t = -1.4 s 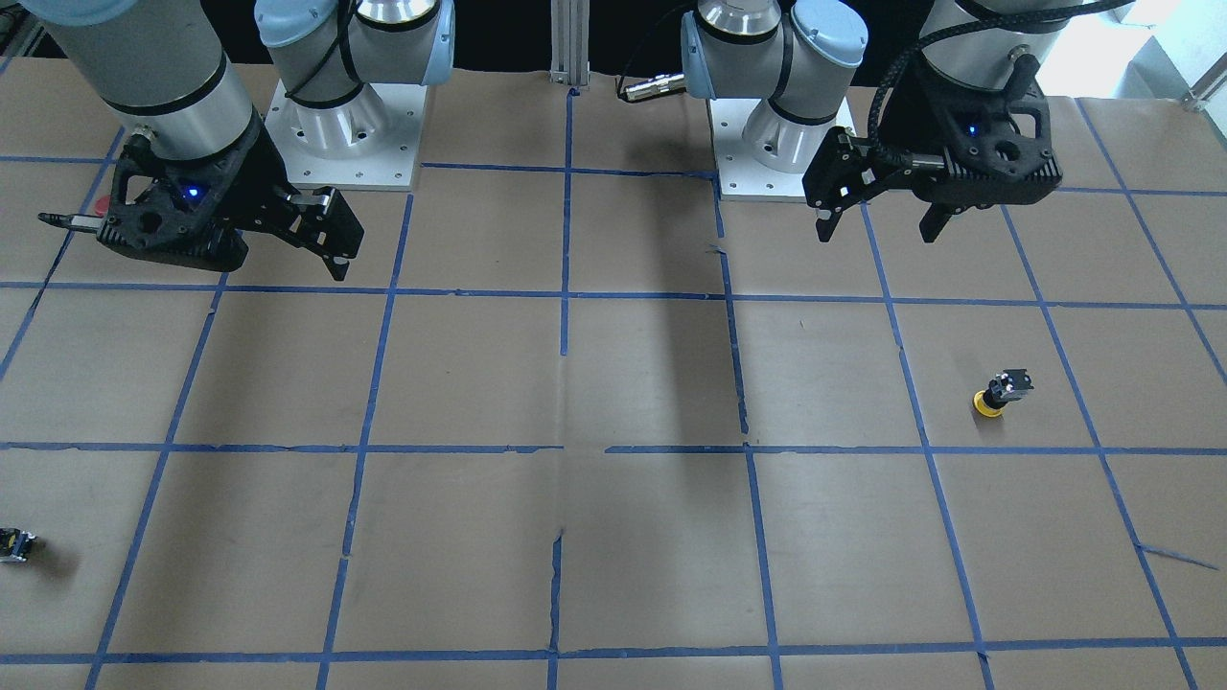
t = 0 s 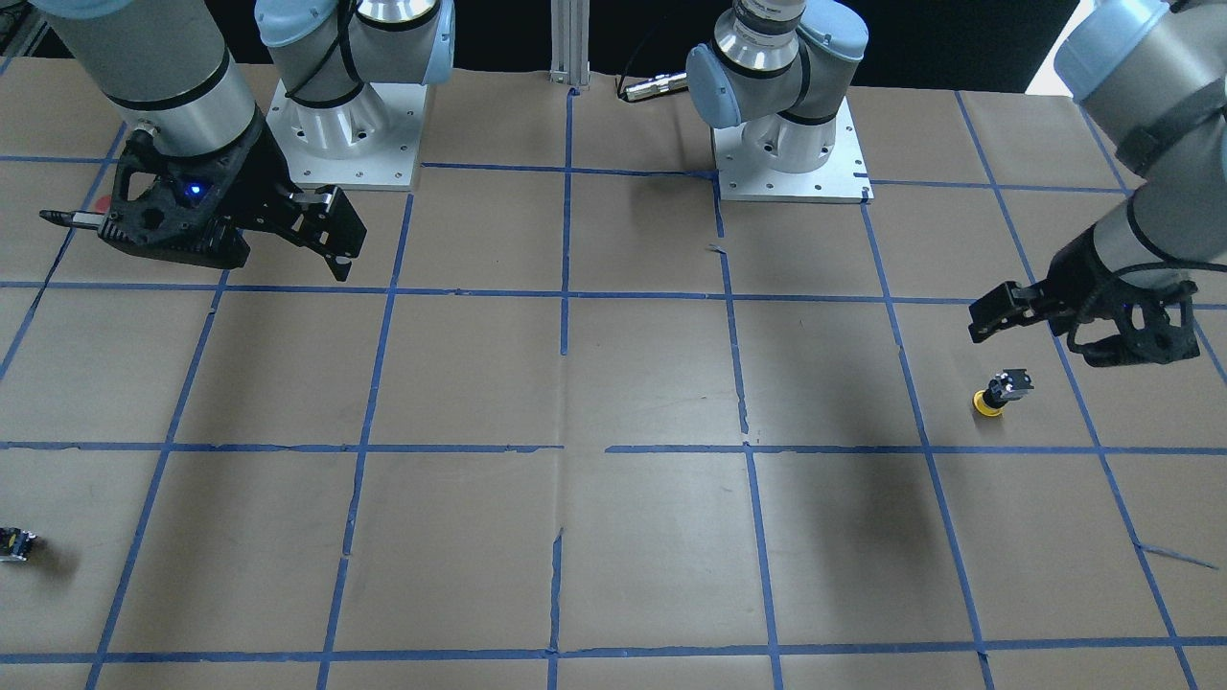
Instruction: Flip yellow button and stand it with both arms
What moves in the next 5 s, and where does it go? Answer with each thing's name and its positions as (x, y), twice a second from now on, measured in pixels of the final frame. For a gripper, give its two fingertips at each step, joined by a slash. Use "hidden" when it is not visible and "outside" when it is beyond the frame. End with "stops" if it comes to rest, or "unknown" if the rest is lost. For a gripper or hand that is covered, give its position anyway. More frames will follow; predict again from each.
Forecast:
yellow push button: (1003, 393) (1003, 393) (1003, 393) (1000, 393) (990, 394) (980, 394) (953, 393) (840, 381) (673, 325) (627, 285) (587, 246)
robot's left gripper: (1045, 327)/(972, 334) (1064, 383)/(1002, 389) (1043, 393)/(985, 396) (1035, 386)/(982, 388) (1024, 390)/(984, 391) (1013, 388)/(987, 388) (974, 391)/(948, 388) (830, 374)/(812, 365) (692, 328)/(684, 311) (607, 271)/(607, 248) (593, 242)/(597, 216)
robot's right gripper: (340, 274)/(248, 260) (340, 275)/(248, 261) (340, 274)/(248, 260) (339, 273)/(247, 260) (339, 273)/(248, 259) (340, 272)/(248, 258) (339, 272)/(247, 258) (325, 270)/(231, 254) (299, 240)/(202, 219) (341, 258)/(256, 234) (332, 288)/(281, 266)

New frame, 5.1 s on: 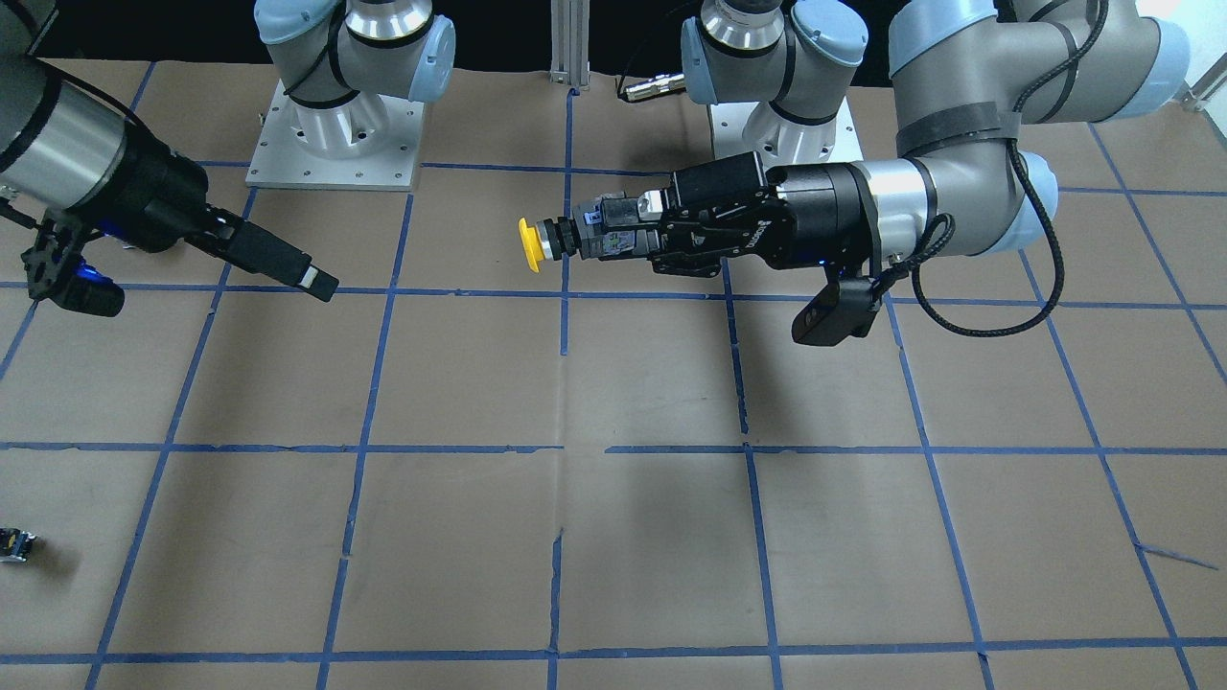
yellow push button: (577, 236) (559, 213) (543, 192) (543, 192) (544, 192) (543, 190) (541, 188) (536, 191) (515, 204) (455, 241) (390, 266)
robot's left gripper: (587, 231)/(592, 204) (568, 208)/(575, 180) (559, 199)/(564, 170) (558, 201)/(563, 172) (558, 202)/(564, 174) (556, 200)/(562, 172) (557, 199)/(562, 169) (573, 201)/(584, 140) (622, 209)/(618, 147) (718, 288)/(694, 246) (802, 340)/(746, 324)
robot's right gripper: (341, 291)/(304, 271) (367, 257)/(373, 225) (494, 183)/(486, 155) (511, 186)/(503, 160) (512, 198)/(502, 171) (513, 208)/(503, 184) (517, 203)/(510, 188) (515, 205)/(509, 191) (472, 237)/(469, 225) (421, 266)/(404, 274) (406, 259)/(376, 282)

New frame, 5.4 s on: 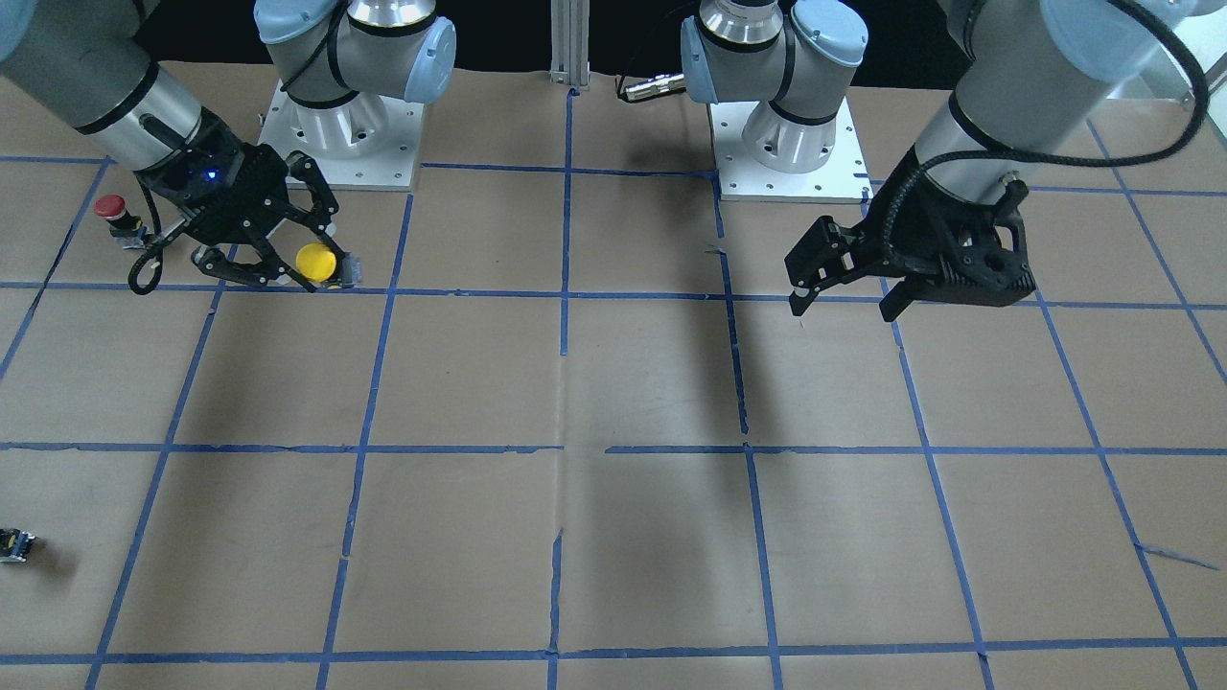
yellow push button: (328, 266) (244, 289) (160, 312) (97, 320) (69, 319) (63, 332) (66, 342) (74, 352) (84, 360) stops
robot's left gripper: (873, 319)/(793, 312) (889, 280)/(799, 275) (878, 267)/(787, 260) (875, 264)/(783, 255) (879, 254)/(785, 244) (881, 253)/(788, 244) (881, 253)/(787, 244) (881, 253)/(787, 244) (882, 250)/(788, 242) (882, 250)/(788, 241) (891, 248)/(797, 240)
robot's right gripper: (351, 256)/(324, 283) (247, 272)/(227, 301) (151, 304)/(141, 332) (96, 304)/(98, 328) (72, 295)/(74, 316) (58, 314)/(63, 333) (64, 327)/(67, 346) (71, 330)/(74, 351) (57, 311)/(58, 360) (35, 284)/(19, 348) (53, 232)/(6, 303)

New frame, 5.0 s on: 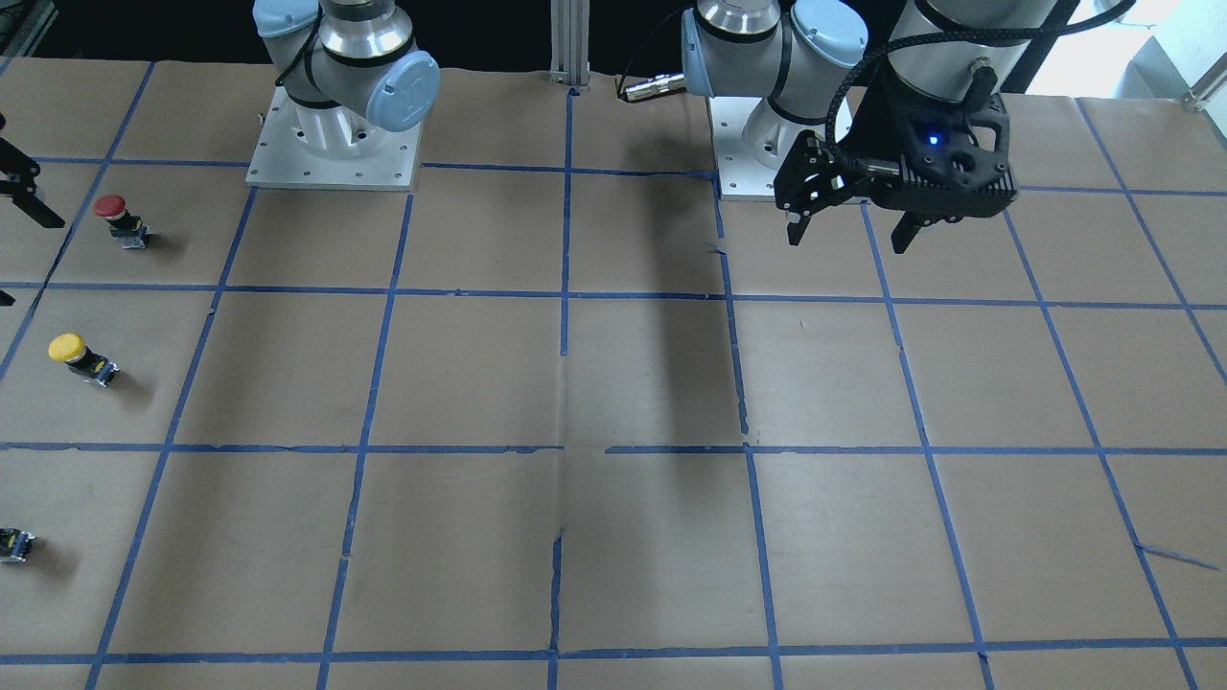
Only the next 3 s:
robot's left gripper: (891, 248)/(796, 240) (921, 241)/(827, 239) (920, 244)/(826, 241) (894, 246)/(802, 239) stops
robot's right gripper: (52, 233)/(5, 303) (187, 226)/(125, 296) (315, 225)/(229, 281) (356, 235)/(255, 276) (362, 226)/(255, 240) (352, 242)/(242, 243) (351, 256)/(240, 256)

